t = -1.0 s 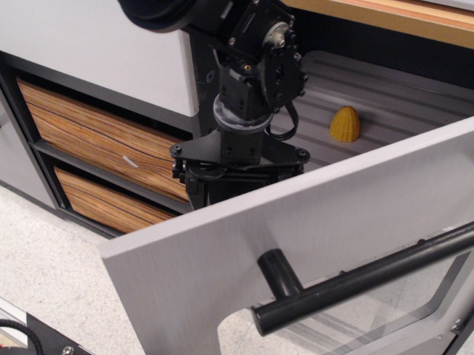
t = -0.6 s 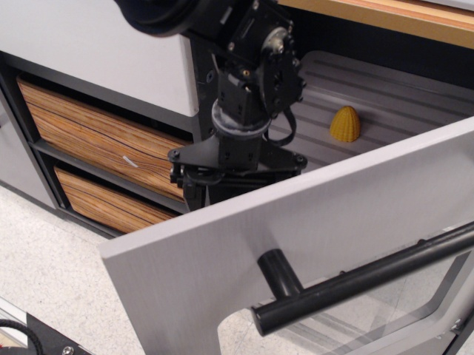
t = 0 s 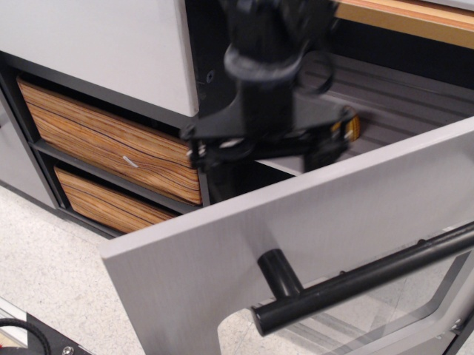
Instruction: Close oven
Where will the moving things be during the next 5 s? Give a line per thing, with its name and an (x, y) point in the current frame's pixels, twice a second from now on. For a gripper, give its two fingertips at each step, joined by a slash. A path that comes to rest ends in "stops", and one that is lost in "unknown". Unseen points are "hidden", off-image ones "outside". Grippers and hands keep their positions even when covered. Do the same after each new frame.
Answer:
gray oven door with black handle: (311, 274) (312, 275) (310, 273) (308, 270) (302, 239) (296, 208) (295, 201) (299, 196) (311, 176) (329, 155) (332, 153)
black robot gripper: (226, 214)/(315, 194) (296, 182)/(404, 152) (343, 203)/(457, 170) (345, 222)/(449, 187) (326, 203)/(428, 164) (308, 202)/(411, 165) (325, 311)/(420, 301) (309, 343)/(394, 324) (290, 290)/(363, 270) (292, 253)/(360, 232) (292, 240)/(357, 218)

